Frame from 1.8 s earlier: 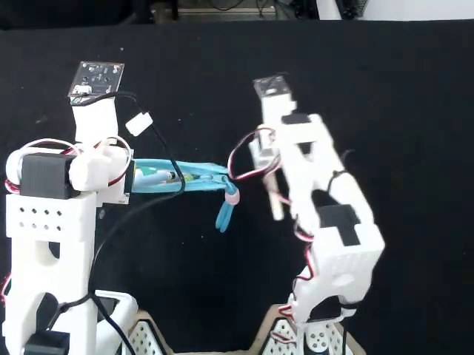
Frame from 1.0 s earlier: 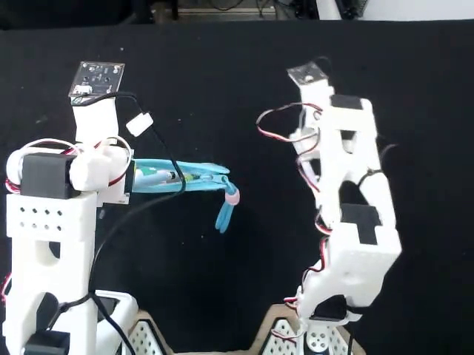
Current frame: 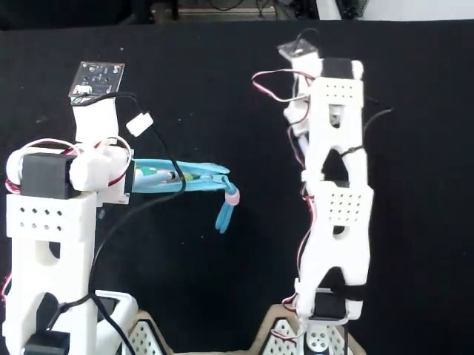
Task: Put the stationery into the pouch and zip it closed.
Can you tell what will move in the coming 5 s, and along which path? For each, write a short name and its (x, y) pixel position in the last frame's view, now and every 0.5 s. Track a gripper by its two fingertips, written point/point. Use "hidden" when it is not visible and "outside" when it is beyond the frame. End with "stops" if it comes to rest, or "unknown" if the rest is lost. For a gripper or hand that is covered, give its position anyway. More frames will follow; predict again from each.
cream and lavender pen: (305, 146) hidden hidden (224, 189) (176, 160) (177, 156) (177, 152) (178, 158) (178, 171) (170, 176) (164, 178)
right gripper: (300, 141)/(310, 135) (297, 150)/(309, 142) (276, 170)/(290, 157) (222, 181)/(236, 162) (158, 152)/(170, 135) (158, 146)/(171, 130) (158, 141)/(171, 126) (163, 151)/(175, 138) (169, 171)/(184, 156) (181, 182)/(196, 160) (208, 208)/(223, 187)

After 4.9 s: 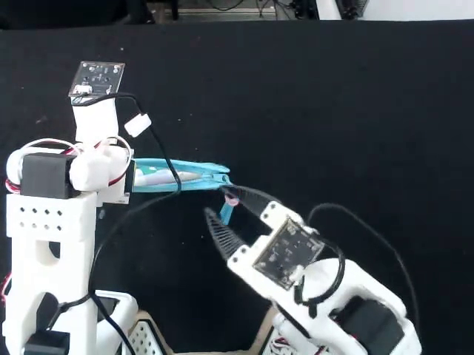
right gripper: (205, 209)/(221, 188) (218, 204)/(234, 185) (223, 208)/(245, 182) (222, 217)/(254, 184) (226, 214)/(258, 186) (229, 209)/(252, 185) (232, 203)/(246, 184) (231, 203)/(240, 183) (218, 202)/(234, 179) (215, 202)/(229, 185) (221, 196)/(235, 180)

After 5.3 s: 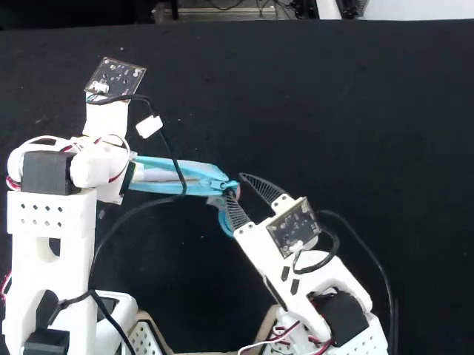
translucent pouch with blue trim: (170, 177) (170, 177) (170, 177) (171, 170) (172, 158) (176, 190) (180, 233) (182, 251) (182, 251) (182, 251) (178, 251)
cream and lavender pen: (163, 176) (163, 176) (163, 176) (164, 167) (166, 153) (177, 183) (191, 224) (196, 240) stops
left gripper: (122, 175)/(129, 171) (122, 175)/(129, 171) (122, 175)/(129, 171) (118, 165)/(132, 162) (112, 148)/(137, 148) (98, 155)/(126, 155) (81, 168)/(110, 167) (83, 182)/(112, 181) (98, 195)/(125, 197) (113, 209)/(139, 212) (108, 208)/(134, 209)
right gripper: (226, 192)/(240, 174) (225, 190)/(240, 173) (226, 190)/(236, 177) (223, 171)/(231, 162) (218, 140)/(225, 134) (215, 163)/(223, 155) (212, 199)/(221, 188) (213, 219)/(223, 207) (217, 230)/(228, 217) (221, 240)/(232, 227) (215, 249)/(226, 235)

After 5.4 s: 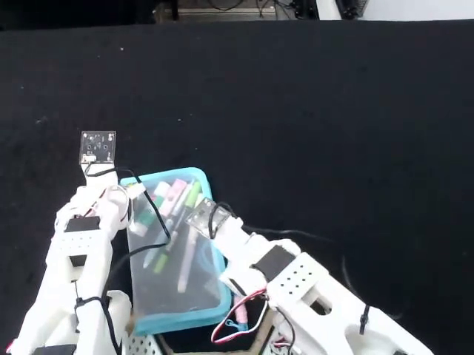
translucent pouch with blue trim: (174, 251) (169, 250) (169, 250) (176, 246) (186, 243) (186, 243) (186, 243) (191, 231) (194, 228) stops
cream and lavender pen: (191, 243) (186, 242) (185, 242) (188, 237) (191, 231) (191, 231) (191, 231) (197, 217) (200, 214) stops
left gripper: (105, 207)/(130, 207) (95, 210)/(119, 206) (95, 209)/(119, 204) (94, 207)/(117, 201) (91, 205)/(114, 198) stops
right gripper: (210, 255)/(221, 241) (207, 255)/(217, 241) (209, 261)/(217, 250) (231, 241)/(240, 234) (251, 224)/(262, 216) (242, 232)/(256, 221) (240, 244)/(248, 237) (263, 207)/(270, 202) (271, 220)/(280, 206) (280, 235)/(281, 214) (284, 239)/(280, 219)

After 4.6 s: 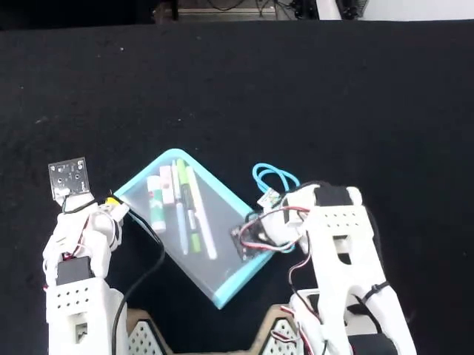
translucent pouch with blue trim: (196, 227) (196, 227) (196, 227) (194, 227) (187, 224) (171, 207) (139, 187) (115, 189) (123, 208) (130, 227) (134, 238)
cream and lavender pen: (201, 213) (201, 213) (201, 213) (200, 213) (192, 211) (170, 194) (150, 181) hidden hidden hidden hidden
left gripper: (89, 204)/(113, 199) (89, 204)/(113, 199) (89, 204)/(113, 199) (89, 204)/(113, 199) (89, 204)/(112, 199) (87, 204)/(110, 199) (93, 205)/(116, 201) (93, 206)/(118, 202) (75, 202)/(101, 198) (57, 198)/(83, 194) (53, 199)/(82, 195)
right gripper: (282, 238)/(281, 216) (284, 239)/(280, 220) (280, 238)/(276, 227) (274, 237)/(272, 229) (265, 225)/(267, 218) (241, 191)/(245, 184) (192, 167)/(197, 161) (167, 183)/(171, 176) (165, 211)/(167, 203) (163, 239)/(162, 230) (161, 256)/(160, 246)

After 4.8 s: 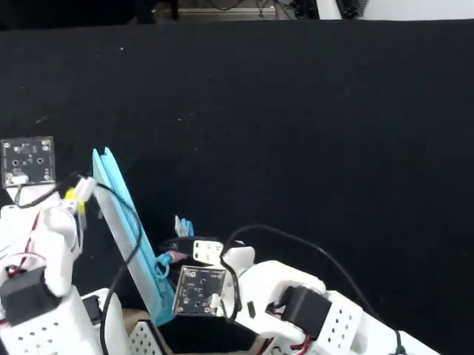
translucent pouch with blue trim: (134, 238) (134, 238) (134, 238) (131, 243) (127, 249) (124, 251) (120, 243) (116, 235) (115, 231) (118, 237) (120, 241)
left gripper: (46, 196)/(73, 192) (64, 203)/(97, 200) (97, 180)/(132, 174) (92, 185)/(123, 171) (88, 190)/(115, 169) (82, 193)/(107, 166) (76, 187)/(100, 160) (69, 180)/(93, 155) (68, 180)/(93, 157) (82, 198)/(109, 178) (90, 209)/(118, 190)
right gripper: (161, 256)/(160, 246) (161, 256)/(160, 246) (162, 256)/(161, 246) (162, 256)/(160, 247) (162, 257)/(160, 247) (162, 256)/(161, 246) (167, 249)/(167, 239) (172, 242)/(172, 232) (175, 237)/(176, 228) stops

